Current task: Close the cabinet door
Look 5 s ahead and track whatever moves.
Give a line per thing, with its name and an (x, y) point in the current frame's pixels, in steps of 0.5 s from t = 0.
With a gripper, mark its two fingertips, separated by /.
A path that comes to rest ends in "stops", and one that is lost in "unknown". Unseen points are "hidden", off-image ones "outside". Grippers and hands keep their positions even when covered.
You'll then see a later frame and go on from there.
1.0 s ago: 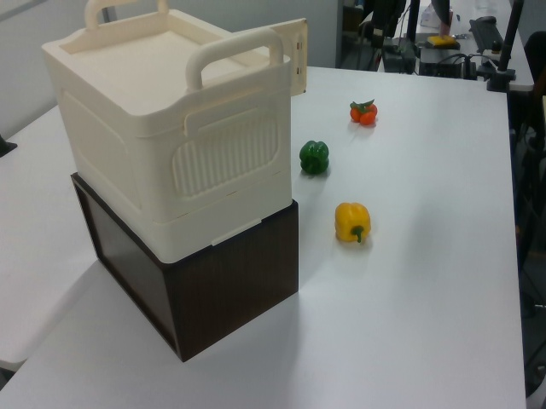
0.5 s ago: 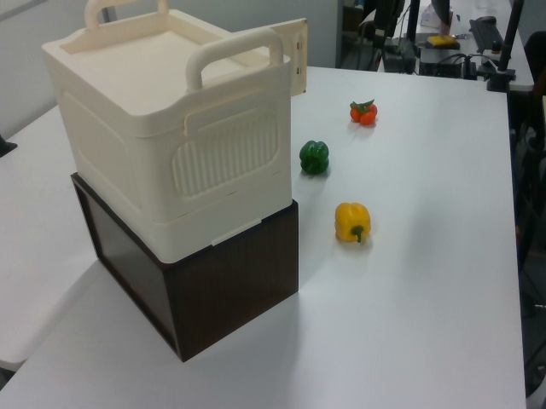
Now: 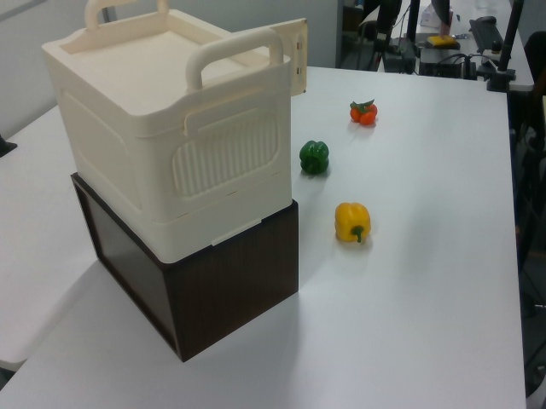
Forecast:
cream cabinet door: (245, 68) (245, 68) (245, 68) (245, 68) (245, 68) (252, 73) (255, 80) (250, 90) hidden hidden hidden
gripper: (384, 44)/(380, 51) (369, 45)/(368, 45) (332, 30)/(332, 30) (295, 24)/(295, 24) (268, 49)/(268, 49) (279, 73)/(279, 73) (282, 87)/(282, 87) (277, 102)/(277, 102) (271, 115)/(271, 115) (258, 121)/(258, 121) (277, 126)/(277, 126)

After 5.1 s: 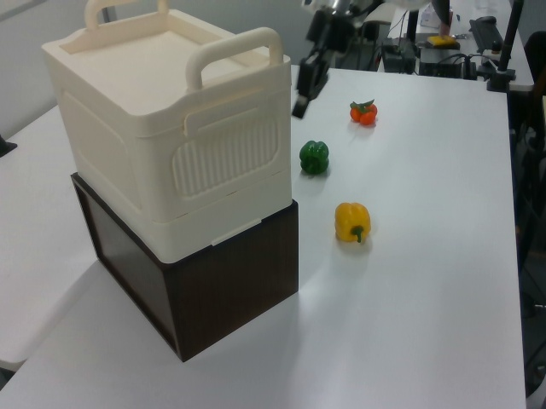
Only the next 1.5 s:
gripper: (296, 118)/(296, 118) (364, 84)/(357, 87) (388, 59)/(377, 67) (392, 53)/(380, 66)

